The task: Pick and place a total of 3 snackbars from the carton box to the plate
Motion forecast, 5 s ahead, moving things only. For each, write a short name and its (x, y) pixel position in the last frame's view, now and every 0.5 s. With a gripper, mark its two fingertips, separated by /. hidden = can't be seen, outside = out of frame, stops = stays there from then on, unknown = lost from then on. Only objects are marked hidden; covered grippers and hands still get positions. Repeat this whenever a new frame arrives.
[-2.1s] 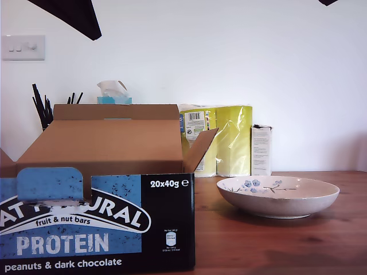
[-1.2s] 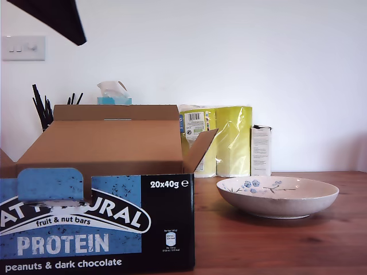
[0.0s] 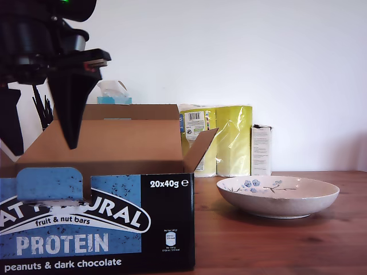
blue wrapped snack bar: hidden hidden hidden hidden hidden hidden hidden hidden (171, 70) (251, 56) (286, 91)
left gripper: (18, 155)/(72, 148) (0, 179)/(53, 180) (0, 193)/(44, 201) (0, 199)/(38, 209) (0, 202)/(36, 213) (0, 207)/(29, 214) (6, 196)/(36, 199) (56, 147)/(86, 149) (162, 70)/(186, 69) (242, 60)/(263, 53) (277, 93)/(299, 90)

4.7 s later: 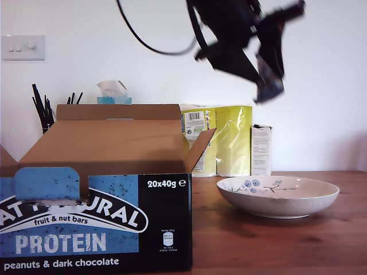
blue wrapped snack bar: (269, 80) (298, 98) (302, 135) (307, 172) (304, 186) (300, 193) stops
left gripper: (259, 83)/(281, 77) (289, 100)/(311, 98) (294, 135)/(317, 136) (299, 171)/(323, 173) (299, 174)/(317, 176) (295, 147)/(306, 147) (282, 56)/(287, 54) (257, 67)/(263, 65) (186, 75)/(192, 73) (110, 100)/(117, 98) (76, 126)/(100, 122)

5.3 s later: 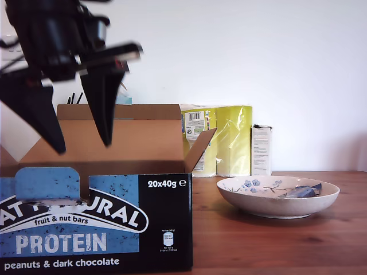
blue wrapped snack bar: hidden hidden hidden hidden hidden hidden hidden (133, 68) (220, 40) (266, 93) (256, 165)
left gripper: (62, 153)/(108, 146) (60, 186)/(109, 184) (57, 193)/(106, 194) (56, 200)/(103, 201) (55, 212)/(102, 213) (59, 216)/(98, 216) (79, 167)/(106, 167) (126, 64)/(149, 62) (211, 40)/(232, 32) (259, 90)/(278, 88) (249, 156)/(268, 162)

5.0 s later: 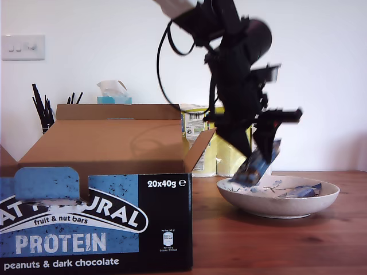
blue wrapped snack bar: (256, 165) (262, 175) (268, 186) (272, 192) stops
left gripper: (249, 156)/(268, 162) (251, 160)/(267, 164) (253, 164)/(265, 166) (249, 124)/(258, 123) (224, 78)/(229, 77) (164, 114)/(173, 113) (83, 130)/(100, 131) (21, 143)/(50, 145) (31, 147)/(79, 148) (41, 175)/(80, 176) (36, 188)/(75, 190)

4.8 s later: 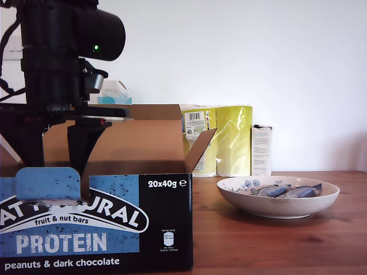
blue wrapped snack bar: hidden hidden hidden hidden hidden hidden hidden hidden (214, 27) (260, 68) (281, 120)
left gripper: (39, 183)/(78, 185) (32, 195)/(71, 198) (33, 205)/(72, 207) (32, 208)/(72, 211) (32, 212)/(72, 214) (32, 217)/(70, 219) (76, 165)/(107, 168) (150, 75)/(169, 81) (221, 17)/(233, 23) (271, 63)/(274, 74) (295, 113)/(294, 129)

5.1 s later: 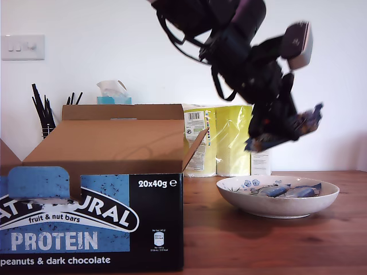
blue wrapped snack bar: (284, 131) (274, 147) (278, 160) (283, 174) (291, 185) stops
left gripper: (298, 123)/(297, 139) (288, 137)/(286, 156) (293, 149)/(289, 169) (294, 158)/(290, 180) (282, 162)/(277, 182) (284, 105)/(283, 114) (233, 16)/(239, 13) (170, 77)/(175, 76) (102, 92)/(106, 89) outside outside

